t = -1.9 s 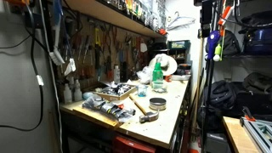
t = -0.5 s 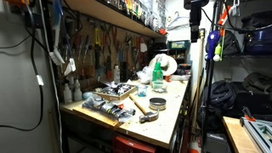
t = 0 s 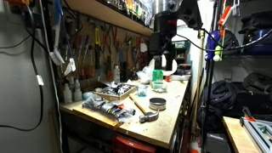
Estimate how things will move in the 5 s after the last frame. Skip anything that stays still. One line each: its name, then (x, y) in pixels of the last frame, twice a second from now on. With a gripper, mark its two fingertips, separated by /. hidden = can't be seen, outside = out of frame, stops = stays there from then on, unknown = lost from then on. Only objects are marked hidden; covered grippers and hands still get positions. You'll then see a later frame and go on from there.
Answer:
gripper: (168, 71)/(159, 70) (154, 85)/(141, 85) (150, 84)/(137, 83) (137, 100)/(120, 99) (132, 112)/(113, 111) (129, 118)/(114, 118) (126, 120)/(114, 119) (121, 122)/(115, 122) (119, 125)/(116, 125) (118, 125)/(117, 125) (128, 130)/(127, 130)

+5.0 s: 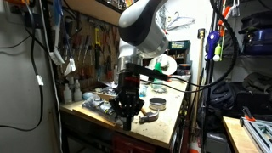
black cable tie: (108, 114) (121, 114) (141, 122) (142, 120) (134, 102) (128, 91) (123, 88) (119, 90) (115, 94) (111, 95) (109, 99)
gripper: (128, 130)/(127, 130) (145, 127)/(144, 128) (168, 131)/(167, 132) (178, 132)/(178, 133) (158, 111)/(157, 111) (144, 99)/(144, 99) (143, 97)/(142, 97) (142, 101)/(142, 101) (136, 103)/(135, 103) (130, 106)/(129, 106) (129, 108)/(126, 108)

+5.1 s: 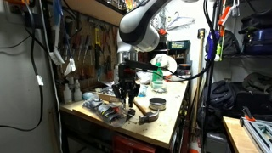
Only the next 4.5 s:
gripper: (130, 107)/(125, 109) (132, 102)/(119, 105) (128, 96)/(116, 97) (127, 99)/(117, 100) (124, 106)/(119, 106) (119, 108)/(119, 108) (121, 106)/(121, 106) (122, 105)/(120, 106) (127, 94)/(116, 97) (148, 81)/(136, 86)

